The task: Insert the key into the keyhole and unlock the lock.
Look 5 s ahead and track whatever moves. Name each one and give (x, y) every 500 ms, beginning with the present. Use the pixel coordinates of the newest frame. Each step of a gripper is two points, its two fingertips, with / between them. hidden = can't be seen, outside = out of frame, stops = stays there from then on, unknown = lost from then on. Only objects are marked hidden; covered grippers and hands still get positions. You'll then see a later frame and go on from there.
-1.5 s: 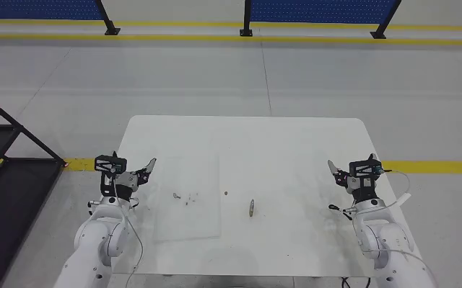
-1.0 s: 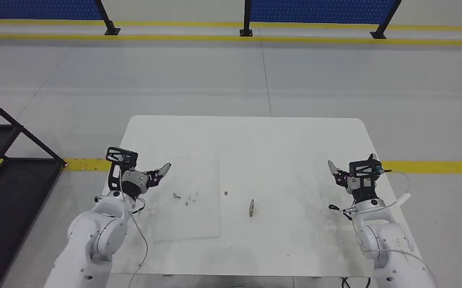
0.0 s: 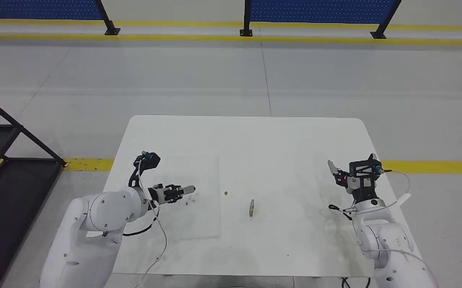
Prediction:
small silver key: (177, 196) (177, 196) (177, 196) (177, 195) (175, 194) (165, 190) (165, 183) (172, 177) (167, 172) stops
clear acrylic plate: (187, 197) (187, 197) (187, 197) (187, 197) (186, 198) (176, 197) (173, 195) stops
robot's left gripper: (162, 193)/(196, 188) (163, 194)/(191, 191) (172, 192)/(183, 190) (177, 194)/(177, 193) (175, 191)/(176, 191) (165, 187)/(166, 187) (167, 176)/(168, 176) (173, 174)/(173, 174) (164, 168)/(164, 168) stops
robot's right gripper: (326, 162)/(372, 156) (326, 162)/(372, 156) (326, 162)/(372, 156) (326, 162)/(372, 156) (326, 162)/(372, 157) (326, 162)/(372, 156) (326, 162)/(372, 157) (326, 162)/(372, 156) (326, 162)/(372, 157) (321, 162)/(366, 155) (280, 176)/(321, 160)

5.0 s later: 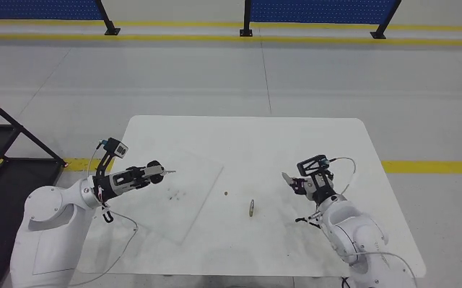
robot's right gripper: (280, 176)/(321, 160) (258, 196)/(298, 179) (243, 203)/(285, 189) (241, 202)/(282, 185) (237, 215)/(278, 195) (230, 224)/(270, 205) (228, 222)/(268, 204) (232, 219)/(263, 206) (238, 216)/(257, 208) (238, 213)/(255, 207) (246, 208)/(246, 208)

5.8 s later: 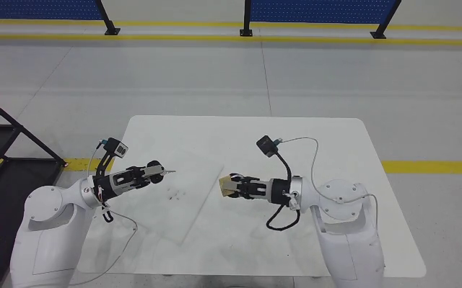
small silver key: (167, 172) (167, 172) (167, 172) (168, 172) (178, 180) (203, 195) (208, 194) (211, 189) (213, 188) stops
brass padlock: (230, 185) (234, 183) (239, 182) (245, 183) (243, 184) (243, 184) (242, 183) (237, 186) (235, 187) stops
robot's left gripper: (164, 168)/(164, 168) (164, 168)/(164, 168) (164, 168)/(164, 168) (164, 168)/(164, 168) (175, 177)/(175, 177) (200, 190)/(200, 190) (205, 191)/(205, 191) (208, 185)/(208, 185) (209, 182)/(209, 182) stops
robot's right gripper: (222, 186)/(222, 186) (223, 185)/(223, 185) (231, 181)/(231, 182) (236, 182)/(236, 182) (235, 182)/(235, 182) (235, 182)/(235, 182) (235, 182)/(235, 182) (231, 184)/(231, 184) (227, 187)/(227, 187) stops

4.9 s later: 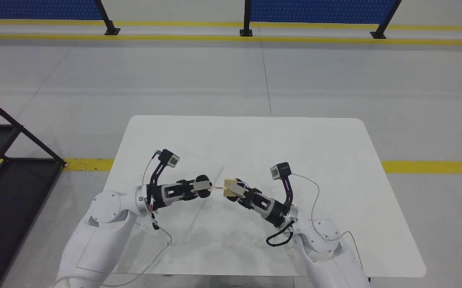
small silver key: (215, 188) (215, 187) (216, 187) (217, 188) (219, 188) (213, 183) (205, 179) (205, 180) (205, 177) (210, 180) (209, 174)
robot's left gripper: (212, 184)/(212, 184) (212, 183)/(212, 183) (213, 183)/(213, 183) (215, 184)/(215, 183) (216, 184)/(216, 184) (214, 181)/(214, 180) (201, 175)/(201, 175) (201, 174)/(201, 174) (199, 171)/(199, 171) (208, 178)/(208, 179) (210, 171)/(210, 171)

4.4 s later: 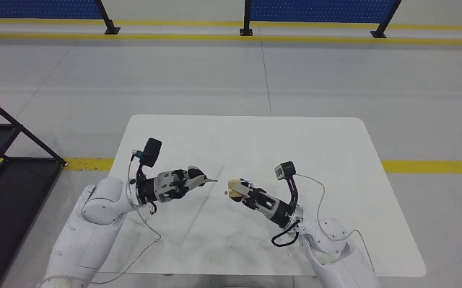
small silver key: (210, 181) (209, 175) (206, 170) (198, 170) (192, 181) (189, 185) (191, 184) (195, 183) (199, 183) (202, 187) (207, 194)
robot's left gripper: (207, 178)/(207, 178) (210, 170)/(210, 171) (202, 166)/(202, 167) (196, 169)/(196, 169) (189, 188)/(189, 189) (187, 189)/(187, 189) (187, 188)/(187, 189) (194, 183)/(194, 183) (195, 187)/(195, 187) (198, 196)/(198, 196) (203, 198)/(203, 198)

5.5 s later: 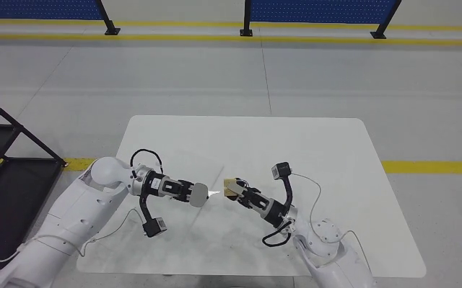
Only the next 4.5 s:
small silver key: (212, 193) (213, 192) (215, 191) (215, 191) (216, 190) (217, 191) (219, 192) (220, 192) (223, 190) (227, 186)
robot's left gripper: (209, 198)/(209, 198) (210, 198)/(210, 198) (211, 197)/(211, 197) (212, 195)/(212, 195) (212, 195)/(212, 195) (214, 196)/(214, 196) (215, 197)/(215, 197) (217, 196)/(217, 196) (220, 194)/(220, 194) (208, 182)/(211, 187)

